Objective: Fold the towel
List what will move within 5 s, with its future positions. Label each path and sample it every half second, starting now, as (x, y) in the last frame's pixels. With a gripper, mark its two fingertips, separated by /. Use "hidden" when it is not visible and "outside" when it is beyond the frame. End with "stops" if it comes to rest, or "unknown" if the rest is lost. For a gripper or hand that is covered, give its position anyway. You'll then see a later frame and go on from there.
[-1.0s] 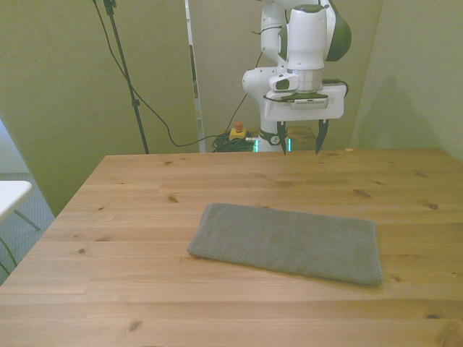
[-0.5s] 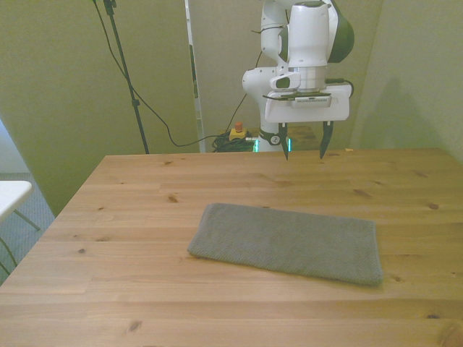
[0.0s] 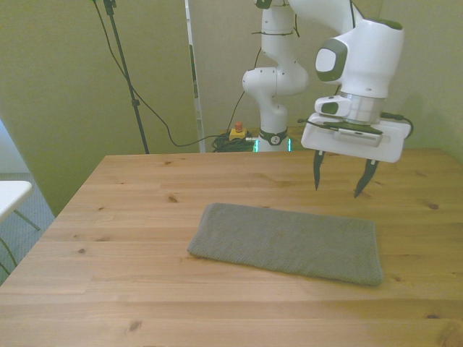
grey towel: (288, 243) (288, 243) (288, 243) (288, 243) (288, 243) (288, 243) (288, 243) (288, 243) (287, 243) (282, 242) (278, 241)
gripper: (321, 189)/(357, 196) (344, 221)/(383, 231) (343, 236)/(381, 248) (339, 236)/(375, 249) (338, 236)/(374, 249) (337, 237)/(373, 250) (337, 238)/(373, 251) (338, 238)/(374, 251) (345, 243)/(368, 252) (349, 247)/(356, 250) (350, 247)/(350, 247)

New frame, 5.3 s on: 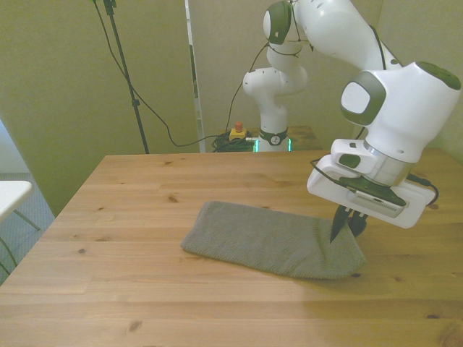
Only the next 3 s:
grey towel: (275, 241) (264, 237) (255, 233) (249, 230) (242, 227) (237, 226) (234, 226)
gripper: (336, 241)/(336, 241) (311, 221)/(311, 221) (282, 212)/(282, 212) (264, 205)/(264, 205) (242, 196)/(242, 196) (223, 196)/(224, 197) (215, 192)/(231, 199)

